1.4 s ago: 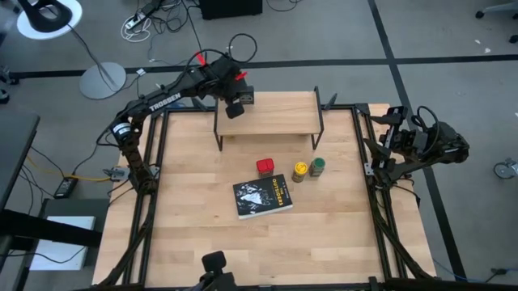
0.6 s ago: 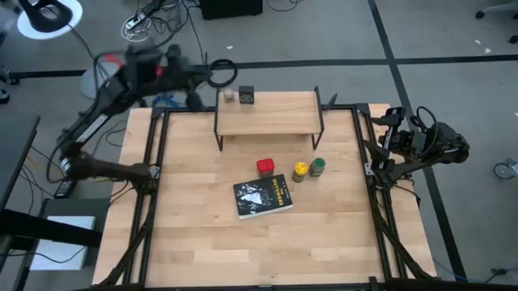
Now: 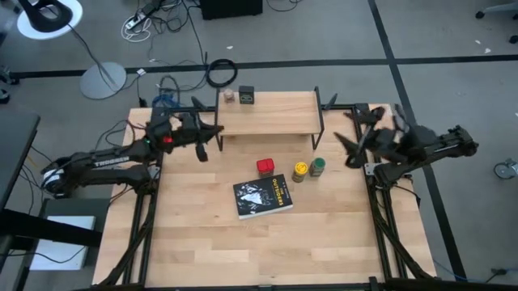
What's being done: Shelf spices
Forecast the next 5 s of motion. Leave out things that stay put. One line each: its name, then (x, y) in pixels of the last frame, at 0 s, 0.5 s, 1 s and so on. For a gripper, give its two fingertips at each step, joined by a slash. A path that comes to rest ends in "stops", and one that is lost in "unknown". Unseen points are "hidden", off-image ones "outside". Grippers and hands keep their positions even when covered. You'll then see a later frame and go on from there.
red-lidded spice tin: (265, 169) (265, 169) (265, 169) (265, 169) (265, 169) (265, 169) hidden hidden hidden (263, 126) (273, 102)
robot's left gripper: (224, 127)/(224, 127) (243, 142)/(245, 151) (248, 139)/(250, 151) (214, 124)/(217, 131) (197, 124)/(201, 130) (199, 127)/(202, 133) stops
robot's right gripper: (333, 133)/(342, 114) (314, 136)/(323, 117) (311, 145)/(317, 126) (293, 164)/(295, 146) (275, 170)/(275, 153) (266, 177)/(263, 162) (266, 173)/(263, 158) (269, 172)/(267, 161) (267, 170)/(265, 160) (266, 127)/(265, 115) (279, 104)/(280, 94)

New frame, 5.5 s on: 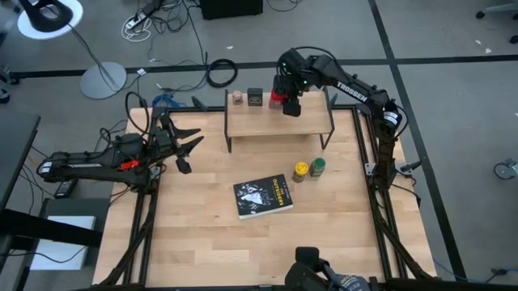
robot's right gripper: (282, 104)/(282, 94) (277, 105)/(278, 92) (278, 103)/(279, 90) (267, 117)/(265, 106) (279, 109)/(279, 109) (275, 111)/(275, 111) (273, 107)/(273, 107) (274, 104)/(274, 104) (273, 111)/(273, 111) (277, 84)/(277, 84) (282, 72)/(282, 72)

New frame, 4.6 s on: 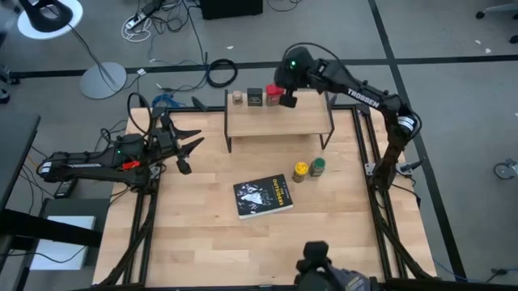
robot's right gripper: (280, 80)/(280, 80) (282, 72)/(282, 72) (282, 80)/(282, 80) (280, 85)/(280, 85) (271, 84)/(271, 84) (268, 91)/(268, 91) (266, 97)/(266, 97) (266, 86)/(266, 86) (282, 82)/(284, 74) (271, 94)/(271, 82) (270, 96)/(269, 84)

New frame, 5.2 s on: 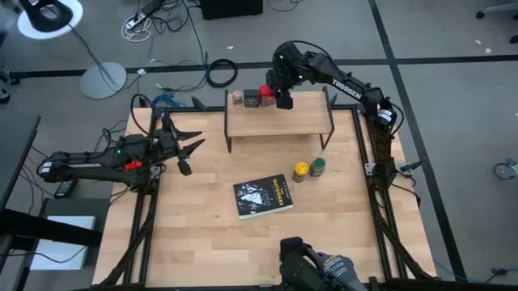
robot's left gripper: (202, 133)/(205, 139) (202, 133)/(205, 140) (205, 129)/(208, 136) (252, 126)/(253, 126) (267, 114)/(267, 114) (264, 110)/(264, 110) (266, 110)/(266, 110) (264, 105)/(264, 105) (263, 103)/(263, 103) (263, 103)/(263, 103) (263, 96)/(263, 96)
robot's right gripper: (270, 97)/(270, 85) (267, 100)/(267, 88) (271, 87)/(273, 75) (281, 80)/(281, 80) (278, 81)/(278, 81) (270, 82)/(270, 82) (272, 83)/(272, 83) (272, 86)/(272, 86) (272, 88)/(272, 88) (274, 86)/(274, 86) (281, 75)/(281, 75)

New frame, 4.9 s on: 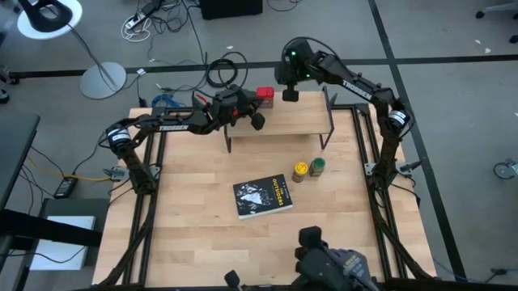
robot's left gripper: (264, 98)/(264, 98) (249, 91)/(249, 91) (256, 118)/(256, 118) (279, 147)/(279, 152) (294, 157)/(297, 173) (299, 154)/(303, 170) (298, 156)/(304, 171) (299, 159)/(305, 173) (301, 163)/(306, 177) (303, 165)/(307, 176) (305, 165)/(309, 175)
robot's right gripper: (278, 78)/(278, 78) (295, 74)/(295, 74) (318, 104)/(318, 104) (318, 119)/(318, 115) (320, 147)/(320, 127) (330, 148)/(330, 127) stops

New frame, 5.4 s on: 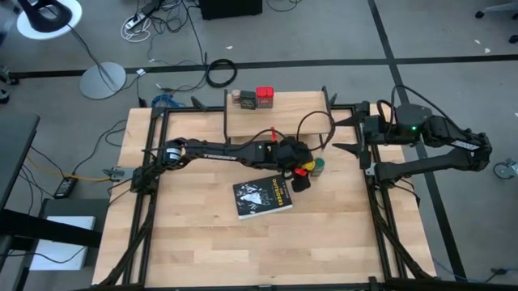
yellow-capped spice bottle: (306, 168) (306, 138) (295, 103) (292, 100) (290, 98) stops
robot's left gripper: (307, 159)/(311, 170) (307, 127)/(312, 139) (295, 93)/(302, 103) (286, 85)/(293, 94) (286, 89)/(293, 98) (287, 89)/(296, 99) (288, 85)/(297, 96) (287, 85)/(297, 96) (286, 80)/(295, 91) (265, 48)/(277, 62) (231, 64)/(240, 80)
robot's right gripper: (333, 144)/(333, 125) (338, 143)/(339, 123) (341, 142)/(341, 124) (341, 142)/(341, 124) (341, 142)/(341, 124) (341, 142)/(341, 124) (341, 142)/(341, 124) (341, 142)/(341, 124) (341, 142)/(341, 124) (341, 144)/(341, 127) (332, 160)/(329, 143)

